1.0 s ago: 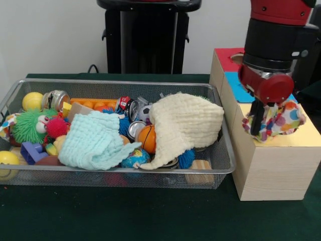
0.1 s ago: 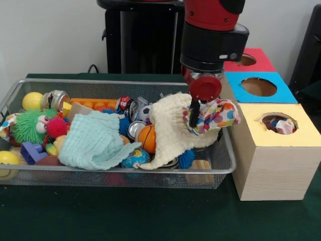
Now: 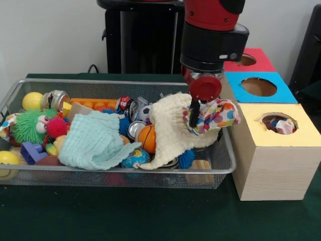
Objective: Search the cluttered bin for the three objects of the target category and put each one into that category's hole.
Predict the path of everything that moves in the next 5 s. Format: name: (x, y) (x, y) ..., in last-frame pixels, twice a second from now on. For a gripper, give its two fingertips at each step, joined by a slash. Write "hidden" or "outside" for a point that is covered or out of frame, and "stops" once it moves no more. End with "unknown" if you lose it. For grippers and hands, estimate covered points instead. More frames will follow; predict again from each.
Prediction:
crumpled polka-dot paper: (211, 116) (230, 114) (234, 96) (220, 79) (217, 99) (254, 108) (286, 116) (283, 122) (277, 127) (286, 124) (294, 118)
gripper: (193, 121)/(193, 121) (215, 117)/(215, 117) (215, 96)/(215, 96) (196, 85)/(196, 85) (189, 103)/(189, 103) (233, 116)/(233, 116) (265, 119)/(265, 119) (263, 125)/(263, 125) (256, 136)/(256, 136) (266, 136)/(266, 136) (285, 124)/(285, 124)

